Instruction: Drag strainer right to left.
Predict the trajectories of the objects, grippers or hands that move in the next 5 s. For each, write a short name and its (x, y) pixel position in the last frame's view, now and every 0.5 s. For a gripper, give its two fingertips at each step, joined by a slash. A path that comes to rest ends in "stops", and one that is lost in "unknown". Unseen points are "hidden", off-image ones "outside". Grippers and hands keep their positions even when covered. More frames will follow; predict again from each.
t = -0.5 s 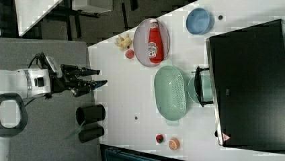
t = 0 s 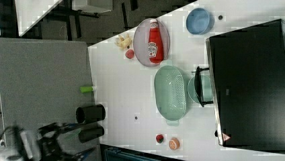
green strainer: (171, 93) (171, 93) (171, 93) (170, 93) (169, 93) (167, 92) (162, 93) (155, 94) (148, 96) (141, 98) (133, 99)
robot gripper: (80, 125)/(95, 149) (108, 110)/(119, 133) (135, 96)/(144, 117) (160, 84)/(165, 103) (162, 84)/(167, 103) (164, 85)/(169, 102) (160, 86)/(164, 102) (150, 87)/(154, 104) (145, 89)/(148, 105) (139, 91)/(142, 106) (133, 92)/(134, 107)

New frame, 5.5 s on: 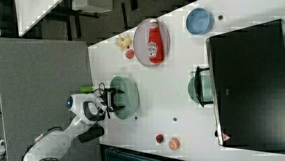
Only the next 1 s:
robot gripper: (125, 93)/(125, 106) (120, 96)/(120, 110) (115, 100)/(114, 115)

